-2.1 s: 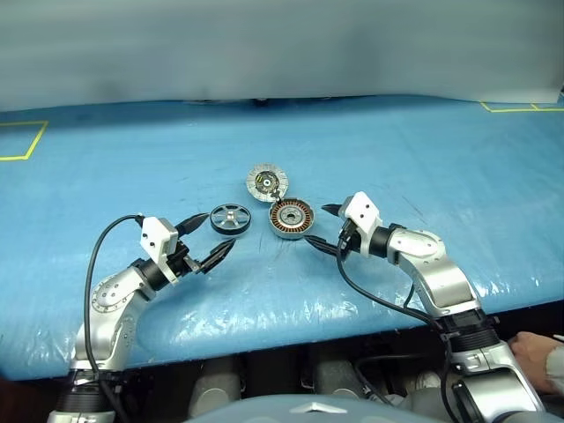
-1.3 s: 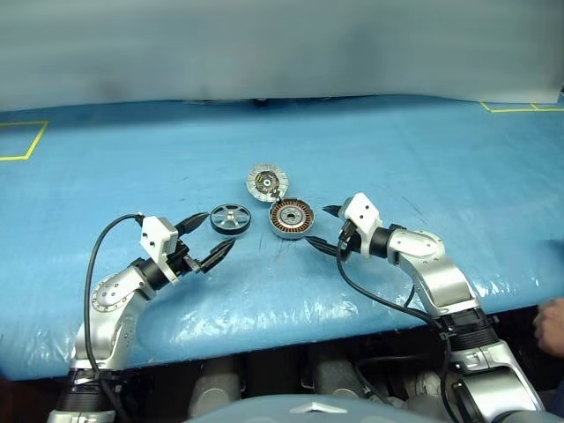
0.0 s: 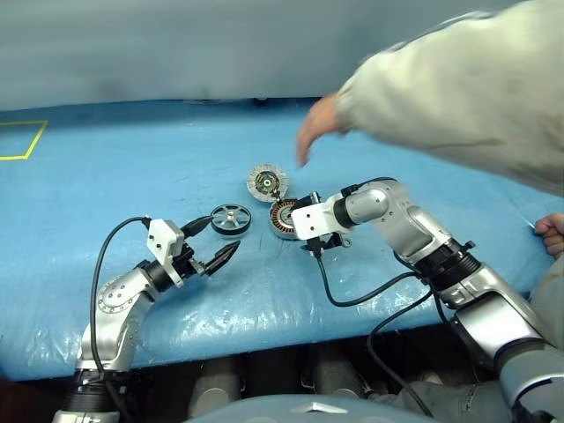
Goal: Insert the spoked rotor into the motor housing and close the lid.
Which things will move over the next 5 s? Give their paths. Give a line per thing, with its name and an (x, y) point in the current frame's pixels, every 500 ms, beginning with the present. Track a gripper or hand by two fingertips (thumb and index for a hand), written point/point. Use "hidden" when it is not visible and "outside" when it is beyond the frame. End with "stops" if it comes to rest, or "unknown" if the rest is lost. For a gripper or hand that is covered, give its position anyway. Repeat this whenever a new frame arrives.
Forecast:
motor housing with copper coils: (291, 219) (289, 205) (288, 193) (290, 189) (292, 186) (290, 195) (288, 204) (279, 224) (268, 242) stops
round silver motor lid: (267, 182) (276, 174) (284, 164) (287, 156) (290, 149) (286, 156) (282, 163) (275, 181) (270, 197) stops
left gripper: (213, 216)/(240, 241) (212, 220)/(239, 244) (214, 221)/(240, 245) (216, 223)/(242, 247) (218, 226)/(243, 249) (218, 225)/(244, 249) (218, 224)/(245, 248) (219, 224)/(247, 247) (215, 228)/(242, 251) (213, 229)/(240, 252) (218, 229)/(243, 256)
right gripper: (298, 208)/(300, 248) (298, 205)/(300, 245) (297, 195)/(298, 233) (295, 184)/(295, 220) (293, 176)/(292, 211) (291, 186)/(289, 218) (289, 196)/(286, 226) (281, 217)/(275, 248) (275, 231)/(261, 272) (296, 222)/(276, 260) (333, 223)/(309, 248)
hand on the left: (331, 139)/(301, 165) (315, 186)/(262, 206) (360, 210)/(319, 219) (437, 251)/(412, 259) (496, 290)/(489, 298) outside outside outside (526, 406)/(522, 417) (520, 402)/(520, 416) (518, 407)/(524, 420)

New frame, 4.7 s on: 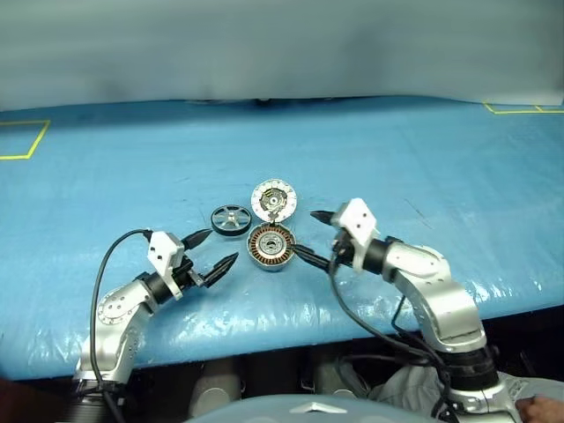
small metal ring: hidden (345, 243) (345, 243) (329, 239) (290, 238) (266, 242) (268, 242) hidden hidden hidden (269, 242)
left gripper: (212, 229)/(239, 253) (221, 229)/(245, 257) (221, 230)/(245, 258) (221, 230)/(245, 259) (220, 231)/(243, 260) (218, 233)/(242, 262) (217, 234)/(241, 262) (216, 235)/(240, 263) (216, 236)/(240, 264) (216, 236)/(240, 264) (211, 225)/(235, 252)
right gripper: (310, 213)/(289, 246) (349, 230)/(323, 249) (346, 237)/(332, 247) (329, 236)/(323, 242) (291, 233)/(285, 241) (268, 237)/(262, 248) (271, 234)/(262, 248) (267, 235)/(261, 244) stops

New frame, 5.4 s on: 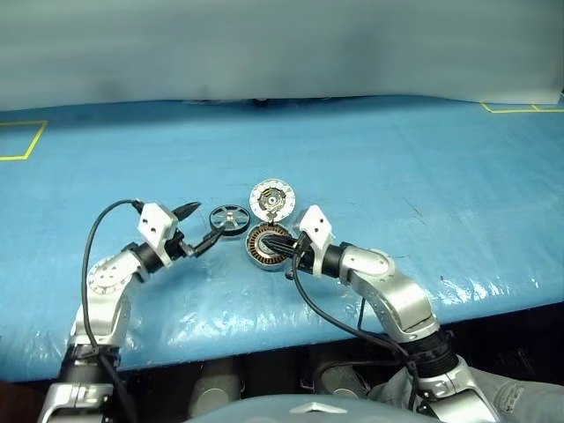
spoked rotor: (229, 220) (228, 221) (226, 222) (225, 221) (222, 227) (217, 237) (218, 239) (219, 240) (219, 240) (220, 240) (213, 245)
left gripper: (201, 203)/(225, 226) (215, 207)/(226, 221) (215, 210)/(222, 226) (212, 209)/(218, 226) (211, 213)/(214, 226) (213, 218)/(214, 225) (213, 213)/(216, 223) (213, 209)/(217, 224) (210, 216)/(213, 232) (206, 222)/(209, 239) (204, 228)/(206, 241)

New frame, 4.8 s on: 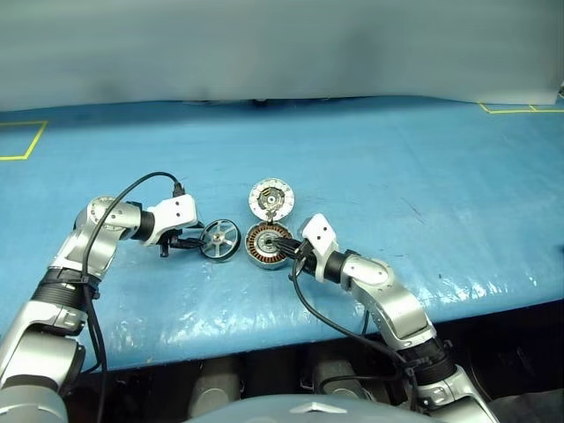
spoked rotor: (220, 240) (203, 253) (203, 244) (205, 241) (205, 241) (207, 241) (206, 244) (206, 244) (210, 238) (225, 229) (245, 228)
left gripper: (204, 226)/(206, 243) (204, 233)/(205, 238) (201, 225)/(202, 230) (196, 225)/(200, 232) (200, 212)/(206, 226) (197, 240)/(201, 255) (192, 240)/(197, 255) (195, 245)/(198, 253) (201, 241)/(204, 248) (217, 233)/(218, 239) (236, 231)/(238, 236)
right gripper: (273, 237)/(270, 241) (274, 237)/(271, 241) (274, 238)/(271, 242) (273, 239)/(270, 242) (273, 239)/(270, 242) (272, 239)/(269, 242) (271, 239)/(268, 242) (271, 239)/(268, 242) (271, 239)/(268, 242) (277, 240)/(273, 243) (290, 241)/(287, 246)

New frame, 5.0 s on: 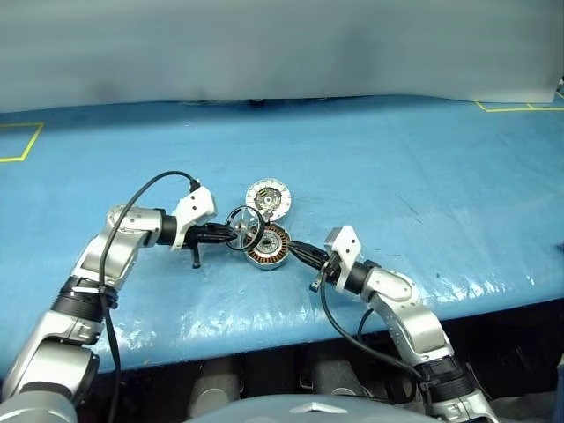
spoked rotor: (245, 228) (252, 230) (264, 229) (266, 234) (267, 239) stops
round silver motor lid: (269, 199) (269, 199) (269, 199) (269, 199) (269, 199) (269, 199) (269, 199) (271, 199) (277, 201) (286, 204) (290, 205)
left gripper: (236, 231)/(238, 236) (243, 232)/(244, 237) (255, 230)/(255, 236) (257, 234)/(257, 240) (257, 226)/(258, 238) (253, 219)/(256, 235) (224, 201)/(234, 210) (230, 194)/(241, 202) (245, 189)/(255, 196) (259, 189)/(266, 196) (255, 195)/(263, 202)
right gripper: (290, 241)/(287, 246) (294, 249)/(293, 253) (295, 255)/(293, 258) (294, 257)/(292, 260) (295, 257)/(292, 259) (296, 250)/(293, 253) (291, 231)/(288, 234) (276, 234)/(273, 237) (278, 227)/(275, 230) (286, 220)/(284, 223) (307, 216)/(304, 219)

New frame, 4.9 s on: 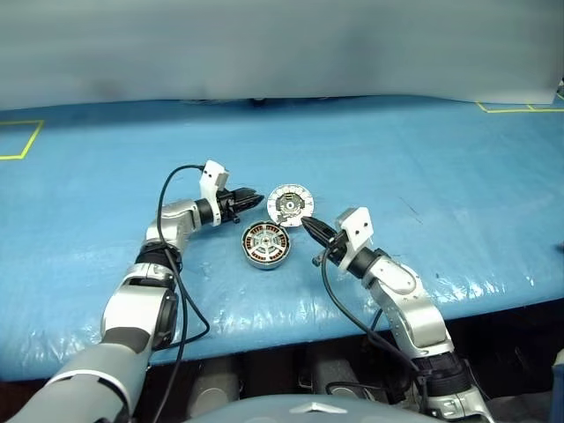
round silver motor lid: (290, 205) (290, 205) (282, 199) (262, 203) (252, 215) (254, 218) (256, 219) (253, 224) (253, 233) stops
left gripper: (256, 190)/(264, 197) (249, 211)/(258, 223) (249, 227)/(257, 237) (246, 236)/(253, 247) (241, 241)/(249, 253) (237, 248)/(245, 261) (233, 259)/(241, 271) (235, 261)/(244, 272) (234, 264)/(243, 275) (235, 254)/(244, 267) (235, 256)/(244, 269)
right gripper: (303, 217)/(300, 219) (321, 213)/(317, 216) (304, 201)/(300, 205) (283, 207)/(279, 211) (274, 210)/(271, 214) (260, 215)/(257, 219) (234, 241)/(231, 246) (236, 206)/(234, 211) (237, 225)/(235, 229) (252, 226)/(250, 230) (257, 219)/(245, 245)

